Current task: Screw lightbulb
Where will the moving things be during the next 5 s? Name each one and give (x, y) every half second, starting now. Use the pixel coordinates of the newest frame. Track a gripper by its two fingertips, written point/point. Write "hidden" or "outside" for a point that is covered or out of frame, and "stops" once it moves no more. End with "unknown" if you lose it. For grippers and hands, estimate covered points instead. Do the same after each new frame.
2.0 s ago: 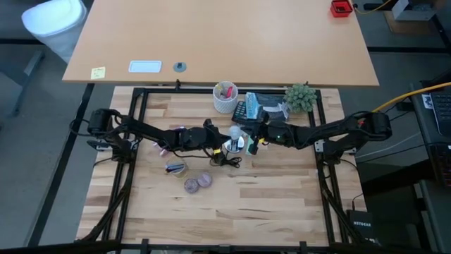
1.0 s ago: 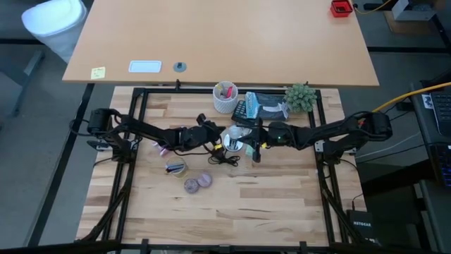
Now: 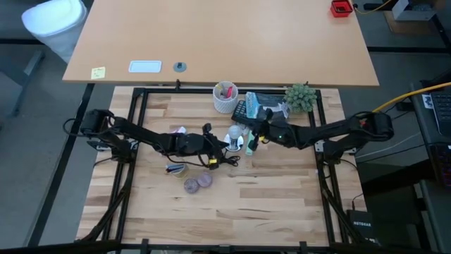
robot's left gripper: (229, 144)/(229, 144) (229, 138)/(229, 138) (226, 133)/(226, 133) (224, 129)/(224, 129) (225, 132)/(225, 132) (231, 140)/(231, 140) (228, 134)/(228, 134) (225, 129)/(225, 129) (224, 127)/(224, 127) (225, 133)/(225, 133) (229, 141)/(229, 141)
robot's right gripper: (244, 122)/(244, 122) (240, 130)/(240, 130) (239, 134)/(239, 134) (238, 138)/(238, 138) (244, 121)/(244, 121) (239, 127)/(239, 127) (238, 131)/(238, 131) (236, 142)/(236, 142) (236, 138)/(236, 138) (242, 121)/(242, 121) (238, 128)/(238, 128)

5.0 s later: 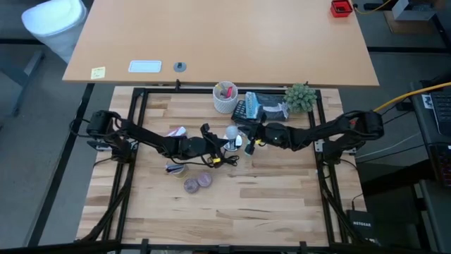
robot's left gripper: (229, 141)/(229, 141) (228, 138)/(228, 138) (225, 132)/(225, 132) (222, 129)/(222, 129) (219, 120)/(219, 120) (210, 121)/(210, 121) (217, 133)/(217, 133) (228, 143)/(228, 143) (226, 136)/(226, 136) (224, 129)/(224, 129) (222, 124)/(222, 124)
robot's right gripper: (238, 128)/(238, 128) (237, 131)/(237, 131) (236, 133)/(236, 133) (235, 144)/(235, 144) (235, 132)/(235, 132) (239, 123)/(239, 123) (242, 119)/(242, 119) (240, 125)/(240, 125) (237, 130)/(238, 130) (235, 137)/(235, 137) (234, 138)/(234, 138)

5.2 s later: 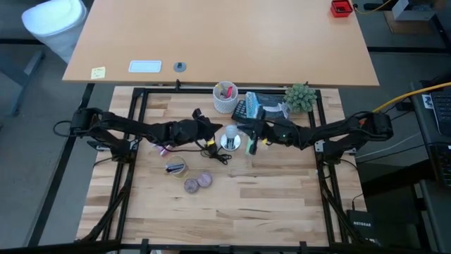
bundled black power cord: (216, 155) (216, 155) (216, 155) (216, 155) (216, 155) (216, 155) (216, 155) (218, 156) (221, 160) (227, 163) (232, 165)
robot's left gripper: (222, 125)/(222, 125) (223, 130)/(223, 130) (223, 130)/(223, 130) (222, 128)/(222, 128) (224, 115)/(224, 115) (216, 107)/(216, 107) (224, 118)/(224, 118) (226, 126)/(226, 126) (227, 131)/(227, 131) (228, 140)/(228, 140) (228, 139)/(228, 139)

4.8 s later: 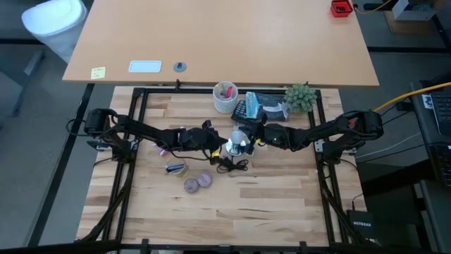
robot's left gripper: (228, 141)/(228, 141) (227, 132)/(227, 132) (230, 127)/(230, 127) (231, 134)/(231, 134) (232, 143)/(232, 143) (235, 136)/(235, 136) (231, 121)/(231, 121) (232, 131)/(232, 131) (233, 140)/(233, 140) (233, 142)/(233, 142) (235, 138)/(235, 138)
robot's right gripper: (239, 127)/(239, 127) (242, 120)/(242, 120) (242, 140)/(242, 140) (243, 137)/(243, 137) (244, 131)/(244, 131) (244, 125)/(244, 125) (247, 144)/(247, 144) (244, 139)/(244, 139) (245, 134)/(245, 133) (242, 128)/(242, 128) (245, 125)/(245, 125)

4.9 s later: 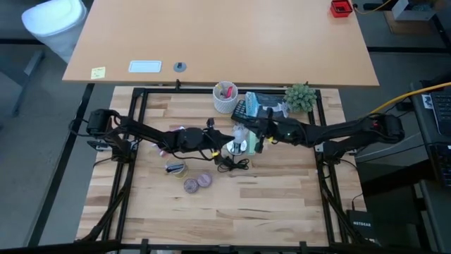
robot's left gripper: (235, 138)/(235, 138) (236, 134)/(236, 134) (231, 123)/(231, 123) (232, 131)/(232, 131) (233, 138)/(233, 138) (234, 141)/(234, 141) (234, 141)/(234, 141) (232, 133)/(232, 133) (228, 121)/(228, 121) (230, 131)/(230, 131) (231, 139)/(231, 139)
robot's right gripper: (244, 126)/(244, 126) (248, 137)/(248, 137) (246, 141)/(246, 141) (244, 138)/(244, 138) (246, 131)/(246, 131) (238, 130)/(238, 130) (238, 128)/(238, 128) (244, 123)/(244, 123) (246, 138)/(246, 138) (243, 135)/(243, 135) (243, 130)/(243, 130)

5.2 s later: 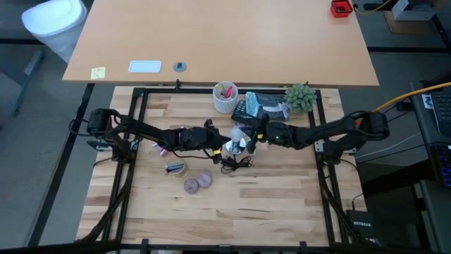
robot's left gripper: (231, 139)/(231, 139) (231, 139)/(231, 139) (231, 140)/(231, 140) (231, 139)/(231, 139) (231, 136)/(231, 136) (232, 133)/(232, 133) (230, 124)/(230, 124) (231, 129)/(231, 129) (231, 137)/(231, 137) (233, 133)/(233, 133) (228, 121)/(228, 121)
robot's right gripper: (241, 129)/(241, 129) (237, 130)/(237, 130) (242, 126)/(242, 126) (255, 135)/(255, 135) (249, 144)/(252, 139) (242, 145)/(245, 138) (238, 143)/(241, 137) (239, 137)/(242, 131) (240, 134)/(244, 128) (239, 139)/(243, 133) (238, 140)/(242, 133)

